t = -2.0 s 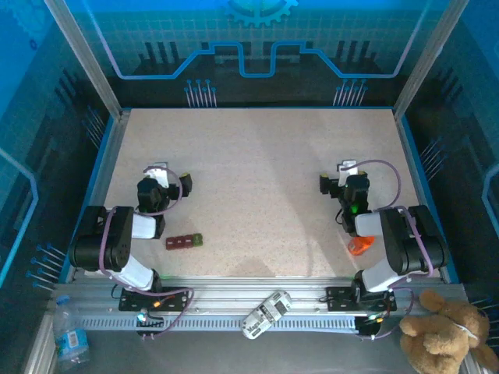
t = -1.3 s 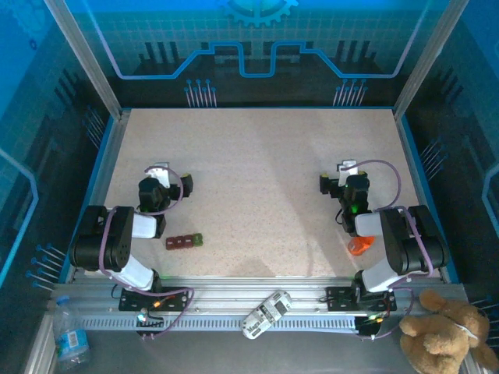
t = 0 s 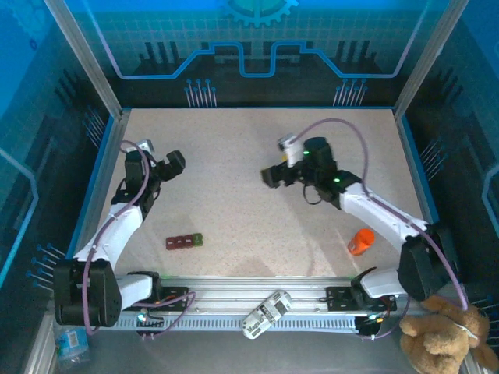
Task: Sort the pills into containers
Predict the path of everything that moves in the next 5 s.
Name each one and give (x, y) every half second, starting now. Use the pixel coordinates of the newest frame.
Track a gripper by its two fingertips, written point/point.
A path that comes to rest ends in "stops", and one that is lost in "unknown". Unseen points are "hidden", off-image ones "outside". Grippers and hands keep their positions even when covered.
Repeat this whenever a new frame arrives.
dark red and green pill organizer: (184, 242) (184, 242) (184, 242) (198, 233) (216, 223) (233, 213) (258, 210) (261, 212) (262, 212) (261, 199) (260, 192)
robot's left gripper: (154, 167)/(177, 156) (154, 161)/(175, 146) (142, 169)/(158, 150) (139, 170)/(155, 151) (142, 174)/(157, 154) (150, 173)/(164, 153) (188, 174)/(207, 159) (206, 180)/(226, 169) (208, 184)/(228, 172) (224, 185)/(239, 170) (246, 185)/(258, 170)
robot's right gripper: (263, 171)/(282, 159) (206, 240)/(212, 218) (190, 245)/(193, 222) (191, 252)/(192, 233) (196, 247)/(197, 237) (238, 220)/(242, 212) (261, 218)/(268, 212) (263, 223)/(274, 215) (267, 223)/(274, 217) (264, 212)/(273, 207) (263, 207)/(272, 202)

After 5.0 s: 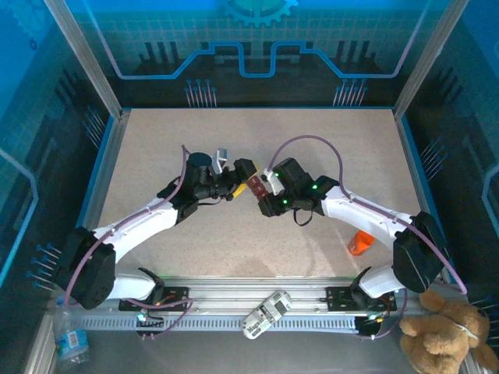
dark red and green pill organizer: (260, 192) (260, 192) (260, 197) (259, 201) (258, 206) (257, 212) stops
robot's left gripper: (246, 185)/(258, 170) (247, 185)/(259, 170) (249, 181)/(260, 166) (254, 174)/(263, 159) (221, 173)/(233, 157) (211, 187)/(225, 170) (211, 187)/(225, 170) (216, 192)/(238, 184) (221, 209)/(246, 214) (228, 209)/(253, 218) (222, 204)/(248, 211)
robot's right gripper: (263, 207)/(272, 202) (263, 207)/(272, 203) (262, 205)/(271, 201) (261, 207)/(270, 203) (262, 218)/(269, 212) (261, 226)/(272, 216) (279, 214)/(292, 205) (272, 204)/(287, 198) (265, 208)/(280, 203) stops

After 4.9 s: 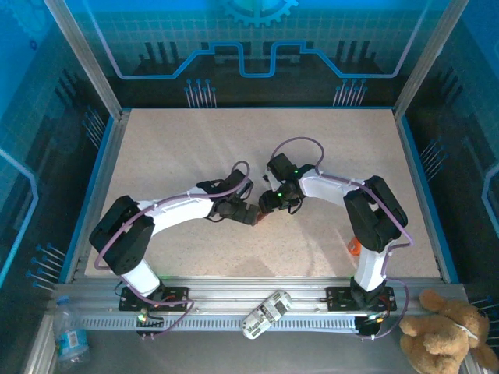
dark red and green pill organizer: (260, 212) (260, 212) (260, 212) (260, 212) (260, 212) (259, 211) (256, 207) stops
robot's left gripper: (225, 207)/(249, 215) (218, 200)/(243, 205) (218, 202)/(244, 207) (226, 180)/(252, 183) (194, 171)/(220, 167) (186, 176)/(212, 170) (186, 177)/(212, 171) (187, 180)/(212, 173) (189, 183)/(214, 176) stops
robot's right gripper: (265, 209)/(280, 205) (264, 209)/(279, 206) (264, 209)/(278, 206) (262, 202)/(278, 199) (253, 225)/(268, 220) (244, 226)/(259, 222) (240, 221)/(255, 218) (236, 217)/(250, 215) (255, 190)/(272, 188) (260, 189)/(277, 185) (268, 196)/(285, 193)

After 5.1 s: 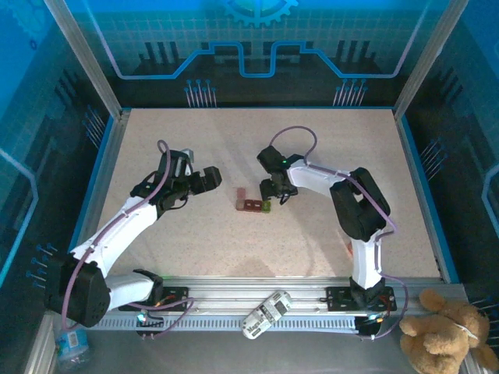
orange pill bottle: (361, 242) (361, 242) (361, 242) (361, 242) (356, 239) (340, 224) (306, 193) (272, 161) (261, 153) (265, 159) (262, 168)
robot's left gripper: (192, 184)/(216, 176) (198, 186)/(222, 179) (216, 189)/(240, 185) (221, 191)/(244, 187) (222, 191)/(245, 187) (222, 191)/(245, 187) (218, 185)/(238, 176) (221, 169)/(228, 150) (218, 160)/(238, 162) (238, 171)/(254, 194) (243, 166)/(258, 189)
robot's right gripper: (268, 195)/(286, 192) (277, 166)/(305, 163) (343, 183)/(371, 195) (349, 217)/(374, 236) (347, 226)/(366, 242) (346, 224)/(357, 234) (310, 188)/(321, 194) (261, 145)/(270, 149) (272, 131)/(280, 136) (276, 146)/(284, 149) (259, 163)/(266, 166)

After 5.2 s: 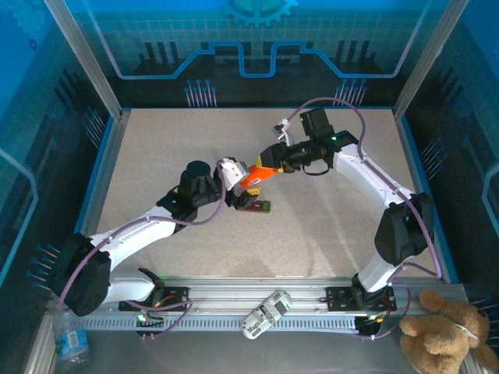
robot's left gripper: (244, 167)/(258, 189) (247, 169)/(259, 187) (249, 171)/(259, 186) stops
robot's right gripper: (257, 165)/(264, 168) (255, 166)/(262, 169) (253, 167)/(260, 170) (253, 167)/(260, 170) (259, 165)/(268, 171) (272, 155)/(285, 163) (258, 160)/(269, 165) (257, 160)/(264, 162) (263, 162)/(272, 163) (261, 154)/(274, 163) (255, 159)/(262, 164)

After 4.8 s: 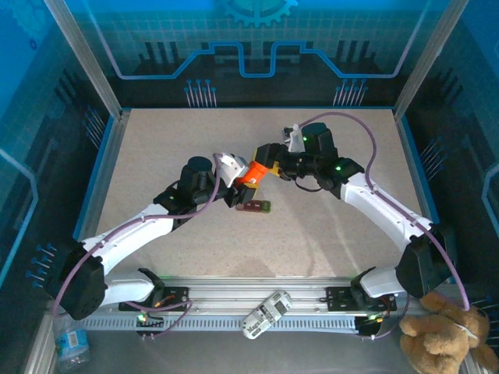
robot's right gripper: (253, 158)/(265, 166) (257, 162)/(263, 163) (274, 152)/(283, 158) (257, 154)/(268, 160) (255, 161)/(263, 164) (260, 160)/(266, 159) (279, 144)/(292, 153) (270, 155)/(284, 163) (255, 157)/(266, 162) (257, 164)/(262, 163) (270, 151)/(279, 156)

